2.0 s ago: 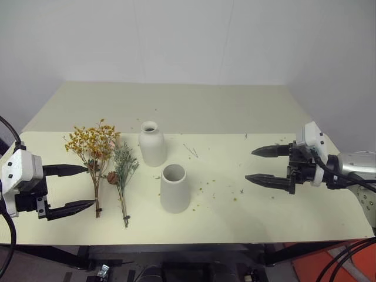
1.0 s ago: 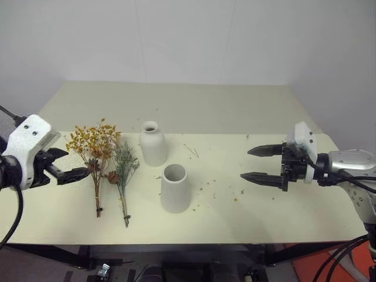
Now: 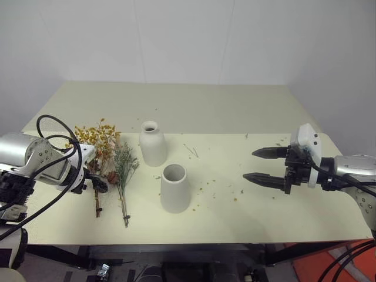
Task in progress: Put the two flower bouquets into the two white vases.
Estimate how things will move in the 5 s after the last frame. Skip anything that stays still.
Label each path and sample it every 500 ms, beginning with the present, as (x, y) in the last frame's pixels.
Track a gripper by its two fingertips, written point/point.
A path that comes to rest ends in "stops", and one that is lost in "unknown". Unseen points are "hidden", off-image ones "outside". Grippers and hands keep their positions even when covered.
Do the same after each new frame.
yellow dried flower bouquet: (95, 157) (95, 157) (95, 155) (98, 80) (115, 28) (143, 16) (148, 51) (157, 97) (146, 100) stops
green dried bouquet with pine cone: (122, 175) (122, 175) (124, 183) (124, 183) (124, 183) (123, 183) (121, 184) stops
left gripper: (96, 179)/(106, 190) (96, 183)/(102, 187) (84, 181)/(88, 183) (95, 123)/(98, 125) (118, 81)/(121, 83) (148, 72)/(152, 73) (153, 96)/(156, 98) (147, 103)/(160, 112) (110, 118)/(131, 127) (97, 153)/(111, 158) (106, 180)/(118, 189)
right gripper: (251, 154)/(243, 176) (251, 154)/(243, 176) (239, 150)/(232, 173) (219, 136)/(212, 157) (201, 123)/(192, 144) (190, 122)/(180, 140) (192, 123)/(182, 142) (192, 123)/(182, 142) (194, 124)/(184, 142) (204, 133)/(196, 152) (205, 134)/(197, 154)

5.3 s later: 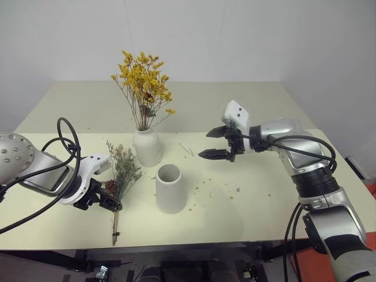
green dried bouquet with pine cone: (120, 184) (122, 185) (126, 184) (101, 134) (102, 86) (109, 48) (135, 63) (161, 78) (172, 96) (180, 119) (181, 143)
left gripper: (112, 196)/(122, 208) (117, 195)/(123, 202) (118, 194)/(121, 197) (93, 150)/(96, 152) (105, 108)/(108, 110) (122, 75)/(125, 76) (147, 97)/(150, 99) (172, 118)/(175, 121) (176, 130)/(180, 136) (175, 140)/(179, 152) (153, 146)/(159, 166)
right gripper: (206, 135)/(198, 155) (206, 135)/(197, 154) (206, 135)/(198, 153) (207, 134)/(198, 153) (210, 134)/(201, 153) (212, 134)/(203, 153) (212, 141)/(207, 164) (211, 148)/(211, 175) (210, 151)/(211, 178) (209, 152)/(210, 180) (214, 156)/(216, 184)

